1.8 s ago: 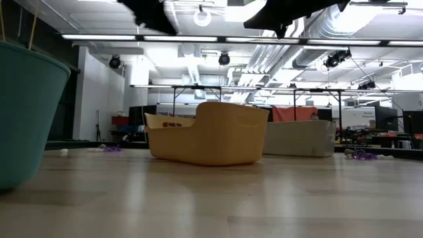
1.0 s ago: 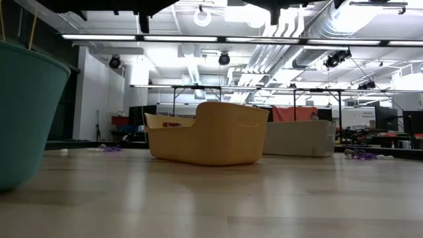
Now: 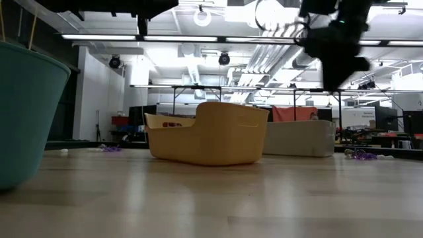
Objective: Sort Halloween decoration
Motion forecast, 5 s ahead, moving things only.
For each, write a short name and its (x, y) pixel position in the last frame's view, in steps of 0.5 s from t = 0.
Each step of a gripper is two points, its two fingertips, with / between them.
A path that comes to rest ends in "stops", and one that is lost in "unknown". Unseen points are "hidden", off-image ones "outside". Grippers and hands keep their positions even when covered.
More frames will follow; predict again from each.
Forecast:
purple spider decoration: (359, 155) (359, 155) (359, 155) (358, 155) (356, 156) (355, 156) (350, 141) hidden hidden hidden (282, 104)
robot's left gripper: (178, 2)/(178, 2) (178, 2)/(178, 2) (178, 2)/(178, 2) (178, 2)/(178, 2) (178, 2)/(178, 2) (178, 2)/(178, 2) (178, 4)/(178, 3) (178, 4)/(178, 3) outside stops
robot's right gripper: (327, 92)/(334, 95) (353, 144)/(370, 144) (343, 146)/(360, 147) (347, 152)/(357, 152) (348, 155)/(355, 155) (351, 154)/(352, 154) (345, 130)/(345, 130) (260, 36)/(260, 36) (226, 3)/(226, 3) (225, 7)/(225, 7) (283, 106)/(283, 106)

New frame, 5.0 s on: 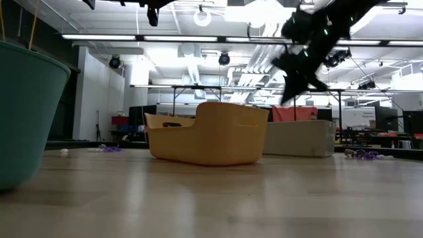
robot's left gripper: outside outside outside outside outside (170, 41)/(172, 39) (112, 115)/(125, 116) (105, 133)/(118, 134) (102, 141)/(115, 140) (100, 145)/(111, 145) (99, 149)/(108, 149)
robot's right gripper: (283, 106)/(283, 106) (296, 130)/(296, 130) (290, 122)/(301, 126) (240, 25)/(243, 37) outside outside outside (232, 6)/(232, 6) stops

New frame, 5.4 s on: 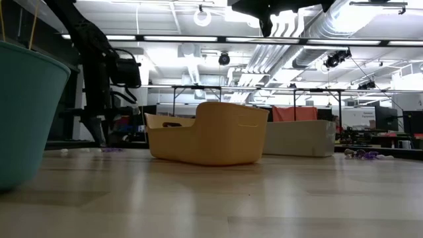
small skull decoration: (106, 145) (127, 108) hidden hidden hidden hidden hidden hidden hidden hidden hidden
robot's left gripper: (103, 143)/(107, 143) (117, 117)/(121, 116) (175, 7)/(174, 2) outside outside outside outside outside outside (127, 27)/(126, 23) (186, 10)/(186, 8)
robot's right gripper: (232, 9)/(232, 9) (232, 9)/(232, 9) (232, 9)/(232, 9) (232, 9)/(232, 9) (232, 9)/(232, 9) (234, 16)/(234, 16) (237, 23)/(237, 23) stops

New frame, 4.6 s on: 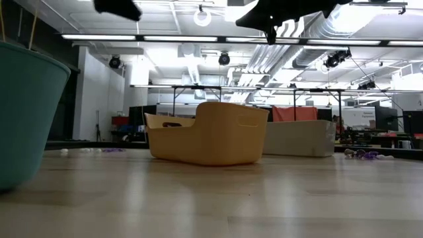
robot's left gripper: (139, 20)/(141, 16) (195, 19)/(195, 19) (204, 5)/(204, 5) (202, 2)/(202, 2) (202, 23)/(202, 23) stops
robot's right gripper: (237, 24)/(237, 24) (236, 22)/(236, 22) (236, 20)/(236, 20) (236, 20)/(236, 20) (234, 6)/(234, 6) (297, 65)/(299, 68) (354, 123)/(365, 126) (345, 144)/(354, 145) (339, 148)/(347, 146) (345, 156)/(353, 155) (345, 157)/(350, 157)

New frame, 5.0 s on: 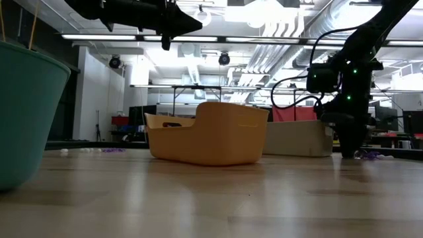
small skull decoration: (356, 155) (351, 149) (348, 138) (349, 148) (347, 152) (347, 153) (346, 153) (344, 149) (333, 124) (289, 45) hidden
robot's left gripper: (201, 26)/(201, 26) (201, 26)/(201, 26) (201, 26)/(201, 26) (201, 26)/(201, 26) (201, 26)/(201, 26) (201, 26)/(201, 26) (201, 26)/(201, 26) (201, 26)/(201, 26) (191, 12)/(191, 12) outside outside
robot's right gripper: (345, 157)/(350, 157) (341, 151)/(344, 151) (337, 141)/(342, 142) (344, 145)/(350, 146) (341, 149)/(350, 150) (339, 151)/(347, 152) (340, 157)/(349, 156) (343, 155)/(345, 155) (333, 127)/(336, 128) (283, 45)/(283, 49) outside

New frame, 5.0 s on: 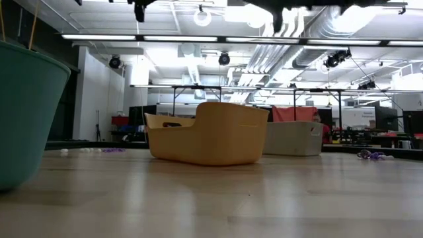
robot's left gripper: outside outside outside outside outside outside outside outside outside (180, 0)/(180, 0) (178, 5)/(178, 5)
robot's right gripper: outside outside outside (192, 20)/(192, 24) (123, 16)/(125, 26) outside/(8, 31) outside/(2, 55) outside/(10, 59) (149, 56)/(147, 72) (268, 77)/(268, 78) (238, 27)/(238, 27)

